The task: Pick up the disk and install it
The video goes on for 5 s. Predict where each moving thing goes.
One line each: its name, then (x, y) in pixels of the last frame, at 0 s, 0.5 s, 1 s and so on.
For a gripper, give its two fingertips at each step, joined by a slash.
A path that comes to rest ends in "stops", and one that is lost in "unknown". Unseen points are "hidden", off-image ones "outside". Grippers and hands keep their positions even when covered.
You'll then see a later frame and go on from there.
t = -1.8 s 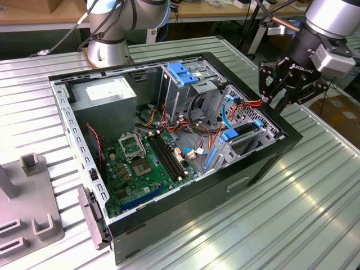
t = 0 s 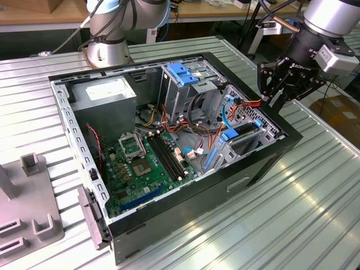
gripper: (263, 106)/(275, 107) (263, 106)/(275, 107) (263, 106)/(275, 107) (264, 105)/(276, 107) (266, 104)/(278, 106) (267, 102)/(279, 104) (269, 102)/(280, 103) (266, 100)/(277, 101) (263, 99)/(275, 101) (261, 98)/(272, 99) (259, 98)/(270, 100)

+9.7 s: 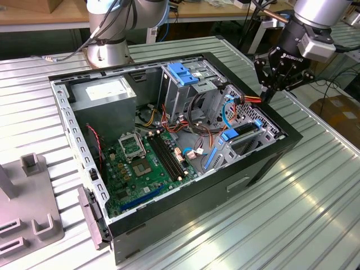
black SATA power connector with coloured wires: (263, 101) (262, 102) (260, 102) (257, 104) (255, 105) (254, 105) (253, 106) (253, 106) (251, 107) stops
gripper: (263, 98)/(266, 98) (262, 98)/(265, 99) (262, 98)/(264, 99) (256, 101)/(259, 101) (256, 101)/(259, 103) (255, 102)/(258, 103) (255, 103)/(258, 104) (253, 104)/(256, 105) stops

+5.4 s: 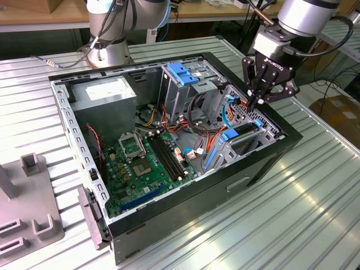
black SATA power connector with coloured wires: (249, 107) (247, 108) (246, 110) (246, 112) (247, 115) (247, 117) stops
gripper: (252, 105)/(254, 106) (249, 106)/(251, 108) (248, 107)/(250, 109) (249, 109)/(251, 111) (250, 112)/(252, 114) (250, 115)/(251, 117) (251, 117)/(253, 119) stops

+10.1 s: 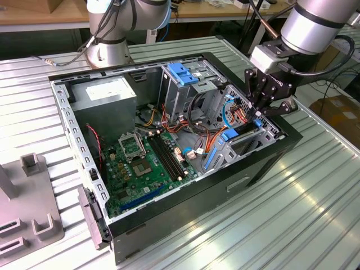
gripper: (252, 118)/(252, 118) (252, 118)/(252, 118) (252, 118)/(252, 118) (253, 117)/(253, 117) (254, 115)/(254, 115) (253, 114)/(253, 114) (255, 110)/(255, 110) (252, 110)/(252, 110) (250, 104)/(250, 104) (247, 100)/(247, 100) (243, 99)/(243, 99)

